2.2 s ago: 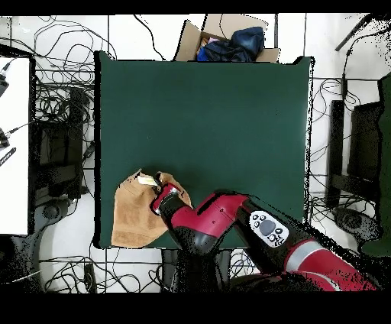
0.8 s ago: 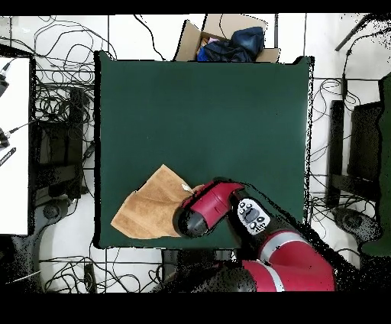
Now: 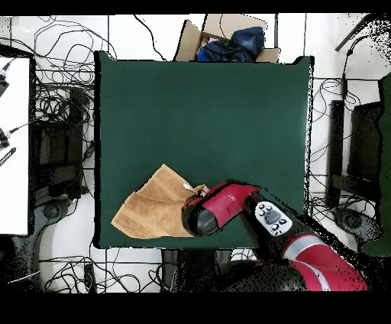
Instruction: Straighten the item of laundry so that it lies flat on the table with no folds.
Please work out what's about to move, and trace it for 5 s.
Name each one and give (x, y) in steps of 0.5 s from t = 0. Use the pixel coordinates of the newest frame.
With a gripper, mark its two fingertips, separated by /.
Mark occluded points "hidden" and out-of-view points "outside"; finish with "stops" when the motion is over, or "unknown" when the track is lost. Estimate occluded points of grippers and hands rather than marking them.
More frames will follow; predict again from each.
tan towel: (161, 207) (162, 206) (161, 205) (161, 204) (160, 203) (159, 201) stops
gripper: (195, 199)/(195, 199) (193, 198)/(193, 198) (190, 196)/(190, 196) (189, 196)/(189, 195) (181, 199)/(188, 191) (176, 193)/(183, 185) (160, 174)/(168, 166) (150, 172)/(157, 163) (155, 179)/(162, 171) (171, 176)/(178, 168) (188, 177)/(196, 170)

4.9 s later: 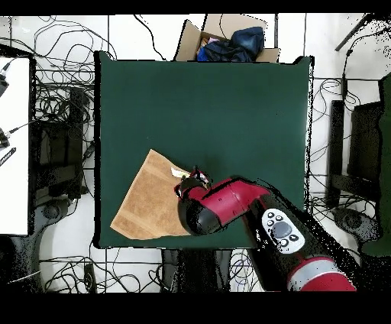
tan towel: (158, 199) (158, 199) (158, 199) (158, 199) (158, 199) (158, 199) (158, 199) (158, 200) (158, 201) (158, 198) (159, 187)
gripper: (186, 177)/(194, 170) (186, 179)/(194, 172) (181, 175)/(189, 168) (181, 171)/(189, 164) (180, 173)/(188, 166) (175, 181)/(182, 174) (170, 184)/(177, 177) (171, 183)/(175, 179) (173, 181)/(173, 181) (173, 177)/(173, 177) (172, 159)/(172, 159)

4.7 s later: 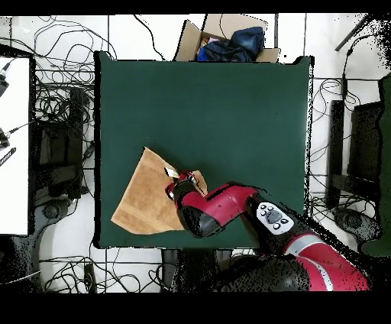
tan towel: (158, 196) (159, 181) (158, 182) (158, 183) (158, 183) (158, 183) (161, 184) (165, 185) (166, 184) (165, 182) (163, 180)
gripper: (173, 172)/(173, 172) (169, 157)/(169, 157) (162, 161)/(162, 161) (159, 170)/(159, 170) (155, 175)/(161, 169) (156, 178)/(163, 170) (167, 181)/(174, 173) (184, 177)/(192, 170) (184, 171)/(193, 164) (182, 169)/(191, 162) (169, 157)/(178, 149)

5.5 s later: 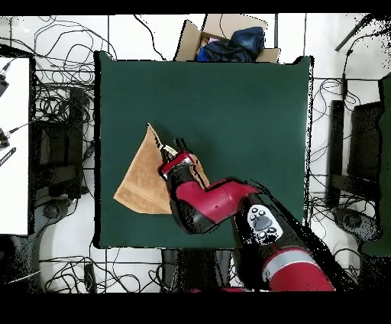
tan towel: (161, 177) (161, 177) (163, 177) (168, 175) (173, 169) (172, 163) (174, 159) stops
gripper: (165, 149)/(174, 142) (172, 150)/(181, 143) (176, 151)/(185, 144) (190, 151)/(199, 145) (195, 148)/(205, 141) (191, 141)/(201, 134) (194, 135)/(204, 128) (193, 137)/(204, 130) (187, 148)/(197, 141) (181, 171)/(189, 164) (182, 184)/(190, 177)

